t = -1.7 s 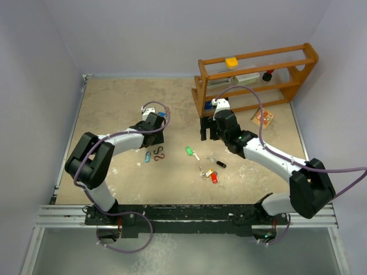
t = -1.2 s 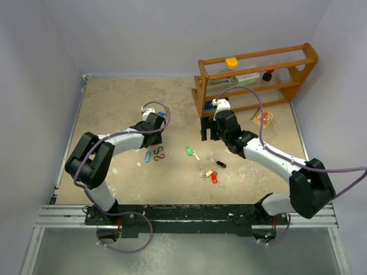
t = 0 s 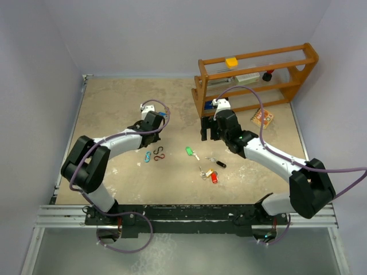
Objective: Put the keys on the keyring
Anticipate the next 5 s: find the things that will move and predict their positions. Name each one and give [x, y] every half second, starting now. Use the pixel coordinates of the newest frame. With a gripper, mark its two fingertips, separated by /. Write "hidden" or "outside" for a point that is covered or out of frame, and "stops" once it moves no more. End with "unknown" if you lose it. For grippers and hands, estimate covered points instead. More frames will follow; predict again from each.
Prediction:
teal S-shaped carabiner: hidden hidden hidden hidden [159, 128] [159, 128] hidden hidden [175, 131] [179, 132] [183, 132]
robot's left gripper: [152, 137]/[153, 137] [152, 130]/[153, 130] [159, 132]/[160, 132] [157, 130]/[158, 130] [156, 131]/[157, 130] [157, 131]/[158, 130] [156, 133]/[160, 132] [166, 133]/[168, 132] [173, 132]/[174, 132] [179, 131]/[180, 131] [182, 133]/[182, 133]
robot's right gripper: [202, 131]/[219, 128] [202, 132]/[219, 128] [198, 138]/[213, 134] [186, 147]/[199, 141] [188, 153]/[197, 150] [189, 151]/[196, 149] [188, 148]/[195, 146] [181, 137]/[188, 135] [180, 134]/[186, 132] [181, 129]/[187, 127] [181, 129]/[186, 127]

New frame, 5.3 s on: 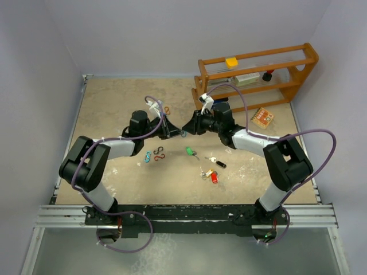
robot's right gripper: [182, 128]/[185, 127] [184, 128]/[185, 128] [186, 127]/[186, 127] [185, 125]/[185, 125] [185, 126]/[185, 126] [185, 127]/[185, 127] [184, 127]/[184, 127] [184, 127]/[184, 127] [184, 127]/[184, 127] [185, 124]/[188, 125] [192, 120]/[197, 120]

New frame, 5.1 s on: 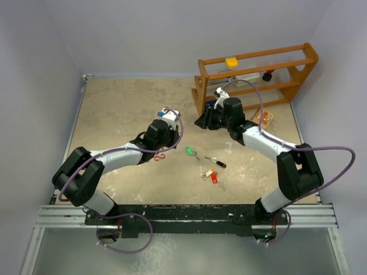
robot's left gripper: [178, 137]/[180, 138] [171, 136]/[173, 137] [166, 134]/[168, 135] stops
robot's right gripper: [195, 123]/[201, 122] [187, 144]/[194, 142] [187, 151]/[193, 150] [186, 150]/[192, 148] [189, 149]/[195, 147] [190, 150]/[196, 148] [188, 151]/[194, 150] [189, 154]/[194, 153] [189, 155]/[193, 155] [192, 154]/[192, 154] [195, 149]/[195, 149]

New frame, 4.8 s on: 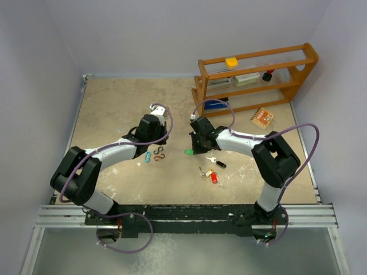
teal S-shaped carabiner: hidden [170, 134] [176, 133] [181, 134] [183, 136] [184, 138] [185, 139] [186, 140] stops
key with green tag: [192, 152] [194, 146] [195, 142] [191, 140] [191, 141] [191, 142] [191, 142] [190, 143] [190, 143] [190, 144] [187, 145]
robot's left gripper: [166, 136]/[168, 136] [167, 135]/[170, 136] [176, 133]/[178, 134] [183, 136]/[185, 137] [184, 139]/[186, 140] [185, 140]/[186, 141] [186, 140]/[188, 141] [186, 141]/[188, 142] stops
robot's right gripper: [194, 153]/[194, 153] [197, 144]/[197, 144] [197, 140]/[197, 140] [192, 139]/[192, 139] [192, 138]/[192, 138] [191, 141]/[191, 141] [191, 142]/[191, 142] [191, 142]/[191, 142] [191, 142]/[191, 142] [192, 141]/[192, 141] [193, 137]/[203, 131]

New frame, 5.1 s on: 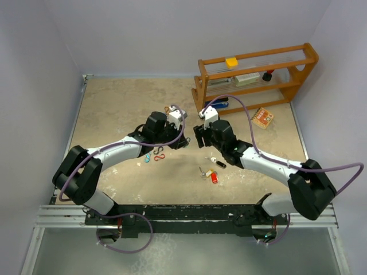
teal S-shaped carabiner: [187, 141] [184, 130] hidden hidden hidden [183, 130] [186, 134] stops
key with green tag: [186, 145] hidden hidden hidden [174, 131] hidden hidden hidden hidden [188, 136] [188, 137]
robot's left gripper: [187, 142]/[188, 143] [182, 131]/[184, 131] [171, 123]/[173, 123] [171, 124]/[174, 125] [176, 127]/[178, 128] [184, 131]/[186, 133] [186, 134]/[188, 135] [186, 135]/[189, 137] [186, 136]/[189, 137] [184, 133]/[188, 136] [170, 121]/[177, 123]
robot's right gripper: [196, 135]/[208, 129] [201, 132]/[215, 127] [202, 134]/[216, 128] [200, 136]/[214, 130] [197, 133]/[207, 130] [188, 132]/[195, 131] [188, 130]/[193, 130] [188, 132]/[190, 131] [188, 131]/[188, 131] [190, 129]/[190, 129] [192, 128]/[192, 128]

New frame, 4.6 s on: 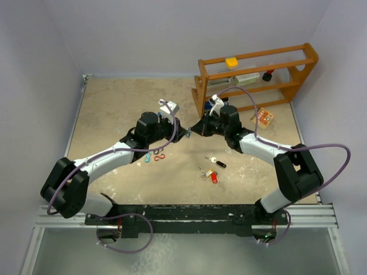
teal S-shaped carabiner: [189, 132] [189, 133] [180, 126] [171, 119] [167, 116] stops
key with green tag: [188, 136] [188, 137] [180, 131] [172, 125] [169, 122] stops
robot's left gripper: [183, 128]/[187, 131] [164, 119]/[174, 121] [144, 120]/[157, 117] [143, 120]/[155, 117] [145, 122]/[159, 120] [152, 130]/[164, 129] [154, 136]/[167, 136] [153, 143]/[164, 144] [154, 146]/[165, 147] [153, 148]/[163, 149] [154, 148]/[161, 149]
robot's right gripper: [191, 128]/[191, 128] [192, 129]/[192, 129] [184, 121]/[184, 121] [172, 115]/[176, 114] [184, 123]/[190, 121] [203, 145]/[213, 143] [211, 154]/[221, 152] stops

